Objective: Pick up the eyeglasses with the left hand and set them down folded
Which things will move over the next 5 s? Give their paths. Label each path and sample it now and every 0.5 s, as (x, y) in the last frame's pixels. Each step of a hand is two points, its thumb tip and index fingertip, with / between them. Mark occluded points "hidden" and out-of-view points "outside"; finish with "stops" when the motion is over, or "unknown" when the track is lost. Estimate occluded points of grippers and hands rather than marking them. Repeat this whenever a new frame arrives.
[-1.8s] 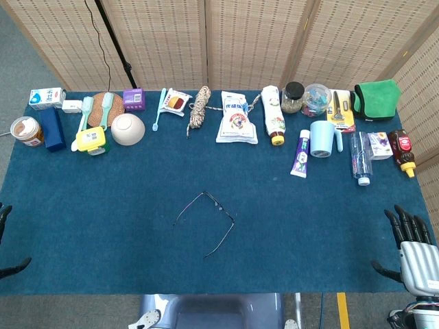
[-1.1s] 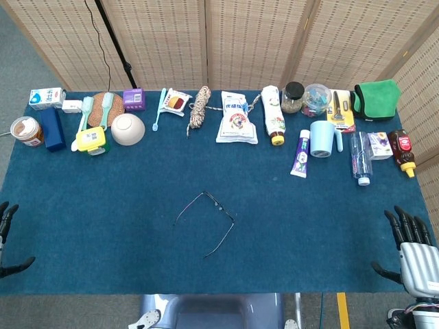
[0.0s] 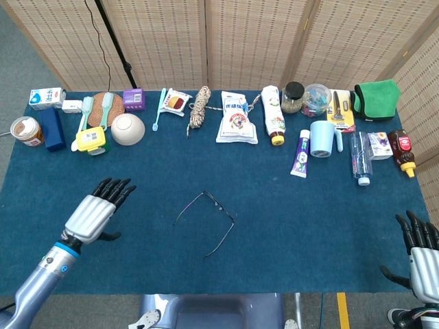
thin-framed eyeglasses: (209, 218) (209, 218) (209, 218) (209, 218) (208, 218) (204, 216) (198, 211) stops
left robot hand: (121, 234)/(136, 186) (156, 230)/(177, 193) (190, 227)/(210, 204) (204, 231)/(224, 210) (214, 234)/(236, 216) (208, 238)/(227, 223) (199, 239)/(219, 222) (202, 241)/(221, 212) (202, 236)/(217, 206) stops
right robot hand: (381, 267)/(396, 215) (381, 267)/(396, 215) (387, 268)/(405, 217) (391, 269)/(411, 218) (395, 269)/(416, 218) (392, 268)/(412, 217) (387, 266)/(406, 215) (385, 267)/(405, 215) (390, 269)/(410, 218) (393, 269)/(415, 218) (395, 270)/(417, 219)

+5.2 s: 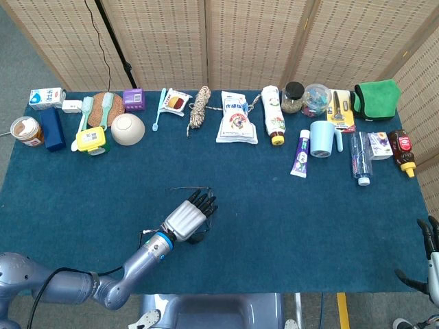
thin-framed eyeglasses: (196, 209) (192, 209) (189, 209) (187, 208) (188, 210) (191, 211) (185, 214) stops
left robot hand: (204, 235)/(217, 206) (202, 233)/(211, 208) (200, 233)/(210, 209) (196, 229)/(206, 209) (199, 230)/(206, 212) (190, 234)/(203, 214) (183, 233)/(196, 210) (173, 232)/(187, 204) (163, 228)/(182, 195) (178, 236)/(201, 209) (192, 230)/(212, 201)
right robot hand: (396, 270)/(418, 219) (395, 271)/(417, 220) (396, 271)/(418, 220) (396, 271)/(419, 220) (398, 271)/(421, 220) (398, 270)/(422, 220) (397, 269)/(421, 219) (397, 270)/(420, 219) (397, 272)/(421, 221) (403, 276)/(430, 224) (409, 277)/(438, 227)

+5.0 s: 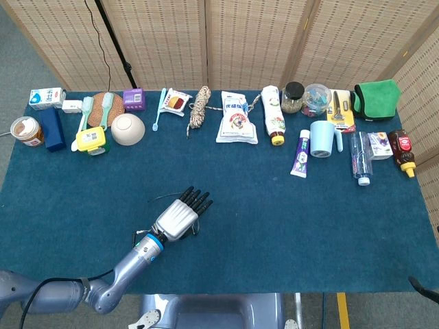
thin-framed eyeglasses: (183, 213) (183, 213) (184, 213) (183, 215) (176, 221) (169, 228) (167, 230) (168, 230) (173, 231) (175, 227) (175, 224)
left robot hand: (192, 230)/(212, 201) (187, 227)/(204, 196) (176, 222)/(194, 192) (170, 222)/(188, 194) (158, 226)/(176, 201) (153, 232)/(176, 203) (173, 242)/(198, 215) (190, 235)/(212, 208) (192, 217)/(208, 189) (183, 209)/(197, 178) (169, 208)/(182, 174)

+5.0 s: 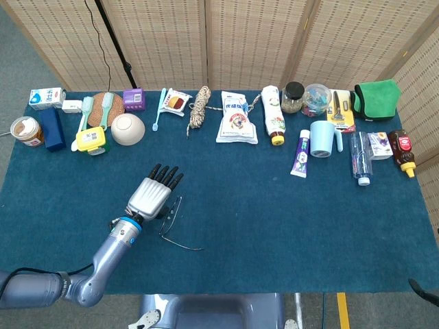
thin-framed eyeglasses: (175, 224) (175, 224) (175, 224) (175, 224) (175, 222) (172, 218) (167, 216) stops
left robot hand: (169, 208)/(182, 174) (160, 222)/(177, 189) (156, 256)/(170, 236) (151, 256)/(166, 237) (150, 247)/(164, 228) (147, 237)/(161, 216) (141, 231)/(156, 204) (140, 231)/(157, 198) (151, 232)/(169, 199) (155, 231)/(174, 200) (154, 232)/(170, 204)

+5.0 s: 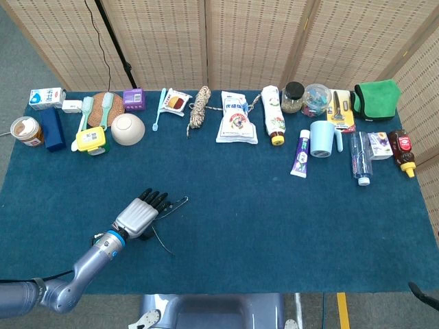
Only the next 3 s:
thin-framed eyeglasses: (167, 217) (165, 219) (161, 219) (156, 226) stops
left robot hand: (154, 232)/(170, 204) (152, 231)/(167, 205) (152, 230)/(162, 207) (151, 230)/(159, 210) (147, 227)/(159, 201) (123, 226)/(133, 188) (91, 232)/(93, 190)
right robot hand: (409, 282)/(438, 232) (408, 282)/(438, 231) (407, 281)/(436, 231) (406, 281)/(435, 230) (407, 280)/(436, 230) (402, 274)/(427, 222) (390, 267)/(412, 216)

